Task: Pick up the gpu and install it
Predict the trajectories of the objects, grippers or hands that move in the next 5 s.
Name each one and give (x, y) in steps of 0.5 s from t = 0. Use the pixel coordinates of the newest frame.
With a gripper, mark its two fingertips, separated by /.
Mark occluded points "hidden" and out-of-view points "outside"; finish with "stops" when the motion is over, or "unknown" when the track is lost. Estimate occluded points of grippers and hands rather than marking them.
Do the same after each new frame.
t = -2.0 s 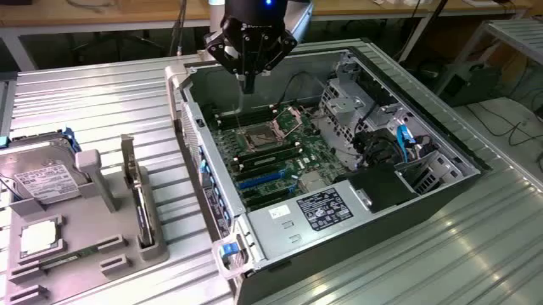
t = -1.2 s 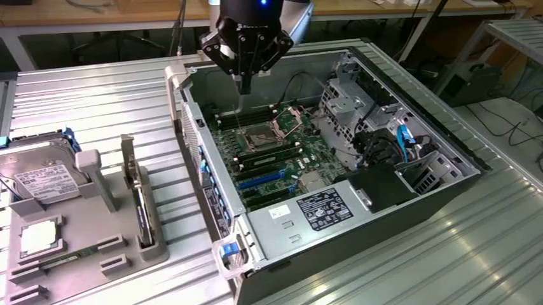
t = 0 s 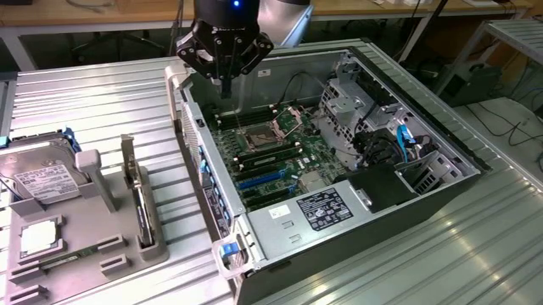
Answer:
gripper: (225, 93)/(224, 93) (222, 94)/(221, 94) (219, 94)/(219, 94) (216, 95)/(216, 95) (213, 96)/(212, 96) (208, 97)/(208, 97) (204, 98)/(203, 98) (198, 99)/(198, 99) (193, 100)/(193, 100) (190, 101)/(189, 101) (185, 103)/(185, 103)

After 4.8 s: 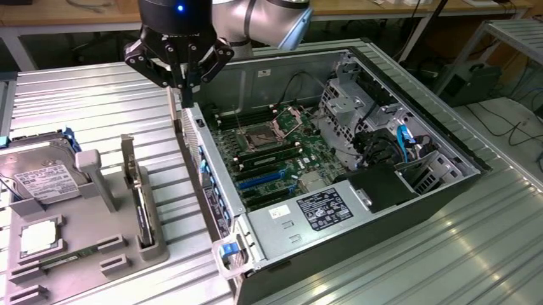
gripper: (187, 102)/(187, 102) (182, 104)/(182, 104) (175, 105)/(175, 105) (170, 106)/(170, 106) (166, 107)/(165, 107) (161, 109)/(161, 109) (157, 110)/(156, 110) (151, 112)/(150, 112) (146, 113)/(145, 113) (140, 114)/(139, 115) (134, 116)/(133, 116)

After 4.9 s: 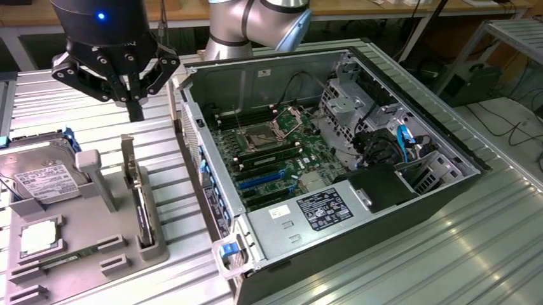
gripper: (136, 115)/(135, 116) (129, 117)/(128, 117) (124, 118)/(123, 118) (119, 119)/(118, 120) (114, 120)/(114, 121) (112, 121)/(112, 121) (112, 121)/(112, 121) (112, 121)/(112, 121) (113, 121)/(110, 121) (122, 119)/(101, 123) (132, 116)/(89, 124)

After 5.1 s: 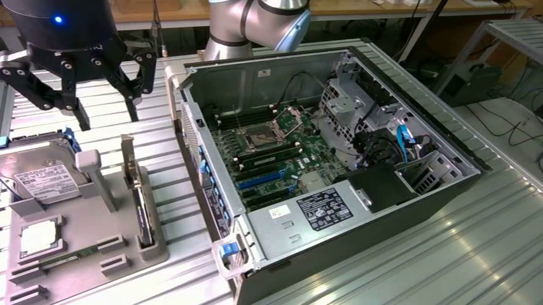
gripper: (132, 116)/(89, 125) (133, 121)/(90, 130) (133, 124)/(90, 132) (133, 126)/(90, 134) (134, 127)/(91, 136) (134, 128)/(91, 137) (135, 130)/(92, 139) (135, 132)/(92, 141) (136, 137)/(94, 146) (138, 141)/(95, 151) (139, 148)/(97, 158)

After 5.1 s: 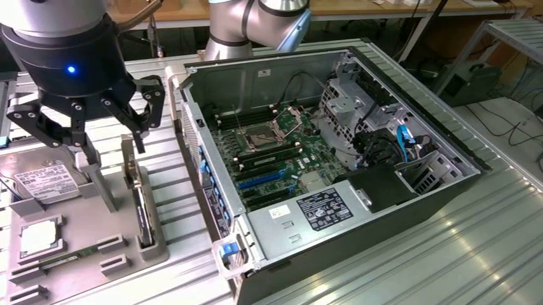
gripper: (140, 149)/(97, 159) (141, 154)/(98, 163) (142, 158)/(100, 167) (142, 160)/(101, 170) (142, 160)/(101, 172) (143, 161)/(102, 173) (145, 165)/(106, 177) (146, 167)/(107, 178) (147, 169)/(109, 180) (148, 171)/(110, 183) (149, 176)/(112, 187)

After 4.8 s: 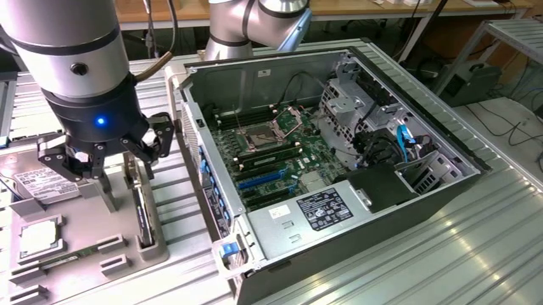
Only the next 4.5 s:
gripper: (149, 174)/(111, 185) (150, 177)/(113, 189) (151, 180)/(114, 191) (152, 184)/(116, 195) (153, 186)/(117, 198) (153, 188)/(118, 199) stops

